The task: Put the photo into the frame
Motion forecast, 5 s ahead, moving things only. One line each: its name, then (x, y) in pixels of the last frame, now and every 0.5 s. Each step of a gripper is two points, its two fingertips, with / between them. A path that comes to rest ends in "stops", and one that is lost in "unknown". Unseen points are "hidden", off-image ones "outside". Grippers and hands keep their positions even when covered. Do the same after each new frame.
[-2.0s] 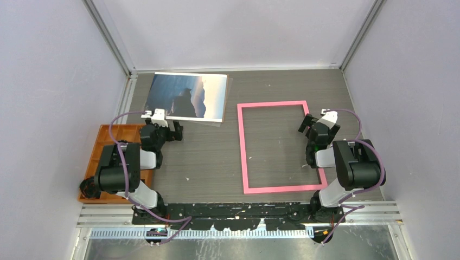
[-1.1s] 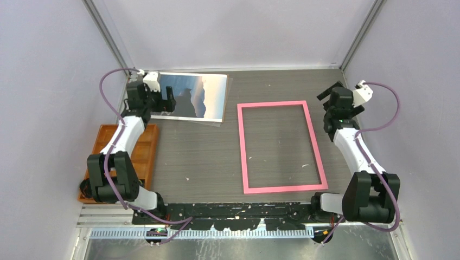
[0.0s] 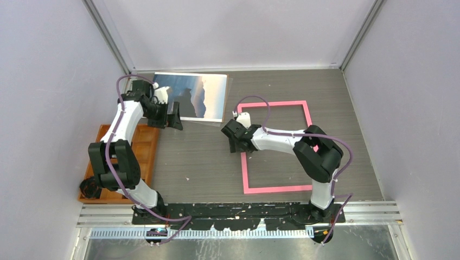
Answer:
pink wooden picture frame: (279, 147) (276, 146) (255, 129) (230, 124) (216, 122) (223, 126) (237, 132) (251, 139) (256, 143) (259, 146) (261, 149)
robot's left gripper: (165, 128)/(182, 128) (168, 130)/(184, 131) (172, 131)/(187, 133) (176, 129)/(190, 130) (186, 131)/(200, 135) (192, 134)/(207, 140) (197, 134)/(212, 143) (193, 136)/(208, 146) (199, 142)/(212, 155) (205, 142)/(217, 156) (208, 142)/(218, 157)
robot's right gripper: (237, 148)/(252, 146) (240, 148)/(244, 147) (221, 121)/(225, 122) (203, 108)/(206, 110) (204, 102)/(205, 105) (218, 100)/(218, 104) (250, 103)/(253, 115) (262, 126)/(275, 134) (273, 144)/(287, 149) (287, 153)/(299, 157) (291, 154)/(303, 157)

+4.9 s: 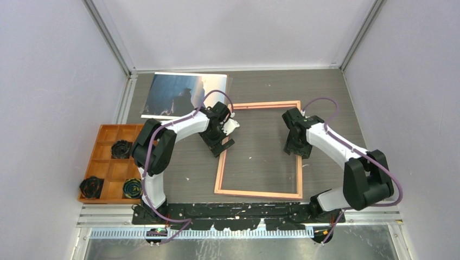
robot's left gripper: (207, 142)/(218, 156) (209, 142)/(219, 157) (211, 142)/(221, 157) (201, 116)/(214, 127) (132, 96)/(150, 99) (135, 94)/(149, 98) (153, 98)/(166, 104) (154, 99)/(165, 106) (154, 100)/(164, 107) (153, 102)/(162, 109) (156, 103)/(164, 110)
robot's right gripper: (290, 154)/(302, 158) (292, 152)/(304, 156) (291, 146)/(307, 152) (262, 107)/(280, 115) (229, 92)/(245, 98) (227, 89)/(240, 97) (222, 84)/(232, 93) (219, 82)/(226, 91) (219, 82)/(225, 92) (214, 90)/(224, 97) (209, 98)/(221, 102)

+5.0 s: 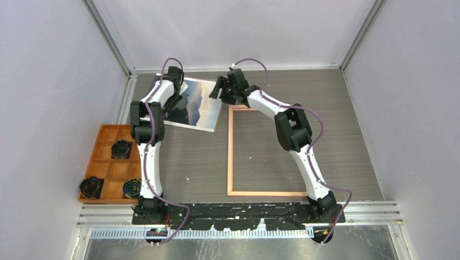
clear glazing sheet: (184, 103) (188, 104) (191, 104) (196, 106) (229, 127) (255, 143) (255, 143) (255, 143) (255, 143) (255, 144) (246, 147)
robot's left gripper: (157, 103)/(165, 110) (158, 104)/(166, 111) (160, 105)/(167, 112) (161, 102)/(176, 113) (176, 128)/(189, 142) (181, 134)/(193, 148) (183, 132)/(196, 145) (184, 133)/(198, 145) (185, 133)/(199, 145) (188, 130)/(202, 142) (193, 126)/(207, 138)
robot's right gripper: (209, 97)/(221, 101) (208, 82)/(213, 88) (210, 91)/(210, 91) (233, 100)/(233, 100) (288, 143)/(288, 144) (275, 163)/(287, 172) (271, 142)/(289, 154) (267, 117)/(284, 125) (270, 110)/(284, 117) (267, 115)/(278, 122) (267, 126)/(276, 135)

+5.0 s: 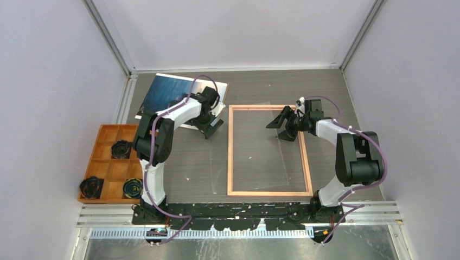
pink wooden picture frame: (267, 149) (267, 149) (267, 149) (267, 149) (267, 150) (267, 150) (264, 150) (259, 152) stops
clear glazing sheet: (246, 147) (243, 150) (244, 149) (251, 146) (261, 146) (264, 146) (263, 148) (258, 149) (257, 143) (254, 136) (249, 129)
robot's left gripper: (193, 126)/(208, 138) (195, 125)/(208, 138) (197, 125)/(209, 139) (201, 130)/(214, 143) (209, 131)/(222, 142) (219, 133)/(232, 143) (224, 136)/(232, 141) (218, 135)/(228, 142) (202, 130)/(213, 135) (202, 139)/(209, 141) (195, 135)/(203, 137)
robot's right gripper: (267, 127)/(275, 136) (266, 131)/(271, 140) (268, 136)/(268, 136) (277, 132)/(278, 132) (291, 132)/(291, 132) (289, 132)/(289, 132) (287, 134)/(287, 134) (282, 136)/(282, 136) (279, 127)/(279, 127) (274, 117)/(274, 118) (274, 109)/(274, 110)

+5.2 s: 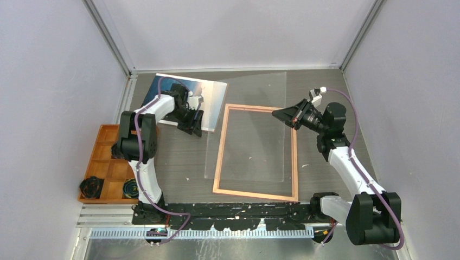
clear glazing sheet: (247, 126) (254, 142) (256, 148) stops
robot's left gripper: (192, 133)/(201, 135) (190, 133)/(200, 135) (193, 135)/(202, 136) (197, 136)/(206, 139) (198, 137)/(207, 139) (199, 137)/(208, 140) (204, 137)/(213, 141) (209, 136)/(218, 141) stops
robot's right gripper: (273, 113)/(273, 113) (277, 129)/(277, 129) (279, 135)/(280, 135) (282, 133)/(282, 133) (283, 134)/(283, 134) (283, 134)/(283, 134) (282, 132)/(282, 132) (281, 129)/(281, 129) (280, 128)/(280, 128) (280, 127)/(281, 128) (277, 130)/(285, 136)

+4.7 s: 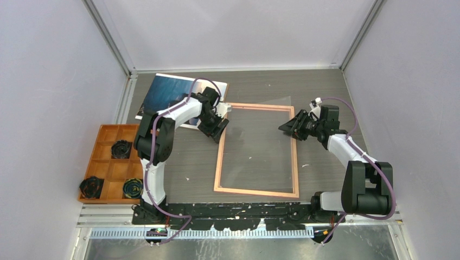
robot's right gripper: (279, 128)/(283, 132) (275, 130)/(285, 136) (274, 130)/(290, 136) (276, 130)/(294, 136) (276, 130)/(293, 136) (276, 131)/(294, 138) (276, 134)/(293, 141) (276, 130)/(292, 138) (267, 133)/(280, 142) (273, 129)/(287, 138) (278, 138)/(292, 146)

